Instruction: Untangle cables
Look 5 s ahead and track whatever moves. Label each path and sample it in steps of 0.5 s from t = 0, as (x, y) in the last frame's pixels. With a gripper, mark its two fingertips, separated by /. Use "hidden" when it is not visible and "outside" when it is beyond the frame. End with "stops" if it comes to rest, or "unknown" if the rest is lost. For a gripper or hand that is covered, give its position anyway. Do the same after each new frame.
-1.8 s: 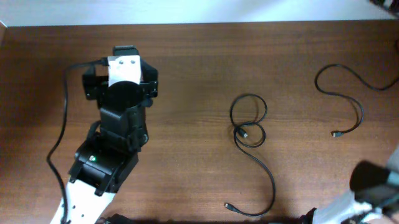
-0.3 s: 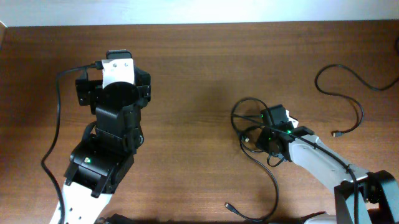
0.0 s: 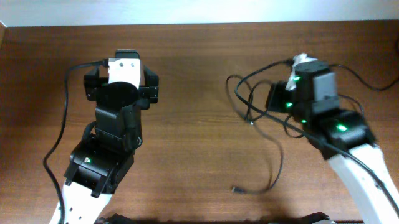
knotted black cable: (257, 124) (264, 119) (262, 118) (242, 114) (242, 96) (295, 94) (255, 104) (237, 101) (195, 88) (202, 93) (242, 67)
robot's left gripper: (99, 67)/(143, 68) (248, 78)/(244, 112) (254, 75)/(242, 112) (246, 90)/(246, 90) (218, 62)/(218, 62) (154, 47)/(154, 47) (237, 68)/(228, 95) (213, 71)/(213, 71) (176, 56)/(176, 56) (175, 62)/(175, 62) (195, 63)/(195, 63)
robot's right gripper: (274, 86)/(274, 86) (286, 83)/(286, 83) (277, 87)/(277, 87) (265, 93)/(265, 93) (228, 101)/(240, 94) (314, 82)/(314, 82) (279, 93)/(279, 93) (277, 93)/(278, 93) (254, 90)/(289, 76) (219, 82)/(219, 82) (264, 60)/(264, 60)

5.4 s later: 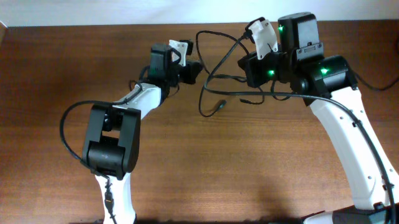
knotted black cable: (228, 76) (231, 78) (229, 77) (201, 89) (205, 83) (216, 69) (216, 68) (213, 68) (209, 64) (204, 60) (201, 57)
robot's left gripper: (203, 65)/(203, 65) (215, 56)/(215, 56) (196, 48)/(212, 65) (143, 72)/(143, 72) (189, 54)/(189, 54) (205, 47)/(205, 47) (207, 48)/(207, 48) (206, 48)/(206, 48) (187, 30)/(187, 30) (189, 35)/(189, 35) (191, 39)/(191, 39)
robot's right gripper: (240, 63)/(240, 63) (242, 67)/(242, 67) (241, 66)/(241, 66) (301, 56)/(301, 56) (226, 76)/(245, 69) (230, 61)/(239, 77) (230, 68)/(233, 74) (225, 75)/(225, 75) (188, 111)/(188, 111) (208, 62)/(221, 69) (210, 59)/(214, 65)

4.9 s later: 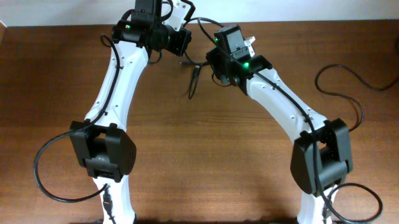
knotted black cable: (201, 56) (200, 62) (202, 62) (207, 54) (212, 45) (215, 51) (218, 59) (211, 55) (203, 47) (230, 45) (274, 66)
robot's left gripper: (190, 38)/(190, 38) (189, 38)/(189, 38) (188, 36)/(188, 36) (190, 36)/(190, 36) (195, 42)/(195, 42) (201, 44)/(201, 44) (198, 34)/(198, 34) (133, 26)/(133, 26) (202, 5)/(202, 5) outside (242, 27)/(241, 45)
robot's right gripper: (211, 55)/(216, 63) (199, 62)/(199, 62) (207, 80)/(207, 80) (208, 89)/(222, 85) (219, 36)/(219, 36) (226, 64)/(254, 58) (252, 45)/(252, 45) (296, 56)/(308, 57) (229, 70)/(240, 59) (242, 46)/(242, 46) (283, 30)/(283, 30)

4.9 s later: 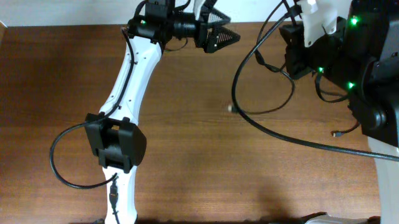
knotted black cable: (274, 65) (274, 70) (269, 78) (303, 85) (333, 102) (344, 148) (345, 143) stops
robot's left gripper: (232, 21)/(240, 38) (271, 31)/(266, 55) (263, 45)/(263, 45) (234, 39)/(234, 39) (351, 72)/(351, 72) (298, 53)/(320, 64) outside/(258, 8) outside/(225, 18) (175, 3)/(213, 23) (172, 13)/(209, 33) (173, 11)/(210, 31)
robot's right gripper: (283, 30)/(283, 30) (278, 37)/(279, 37) (279, 38)/(279, 38) (284, 38)/(327, 20) (308, 52)/(360, 34) (320, 51)/(376, 38) outside outside (386, 134)/(365, 149) (380, 117)/(360, 132) (389, 113)/(389, 113)

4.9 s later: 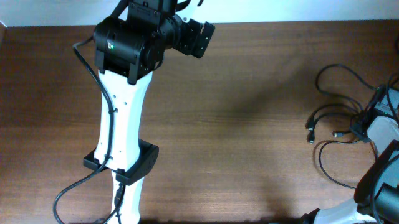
knotted black cable: (345, 142) (345, 142) (363, 133) (380, 124) stops
robot's left gripper: (172, 13)/(209, 33) (172, 12)/(209, 31) (172, 12)/(209, 32) (172, 14)/(208, 34) outside (79, 38)/(123, 44) (82, 37)/(128, 45) (82, 36)/(128, 43) (85, 27)/(132, 37) (51, 83)/(111, 87) (110, 129)/(146, 133)
robot's right gripper: (369, 126)/(369, 126) (377, 121)/(354, 139) (365, 127)/(365, 127) outside outside (338, 79)/(377, 86) (296, 146)/(325, 148) (304, 132)/(338, 132) (302, 135)/(336, 136) stops

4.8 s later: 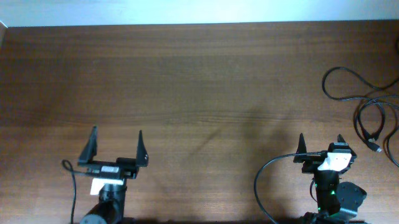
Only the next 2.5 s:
robot's left gripper: (98, 126)/(140, 130) (105, 137)/(139, 138) (101, 140)/(134, 136) stops
robot's right gripper: (303, 135)/(337, 136) (303, 135)/(337, 136) (303, 135)/(337, 136) (286, 135)/(321, 129) (294, 134)/(326, 135) (294, 134)/(326, 135)

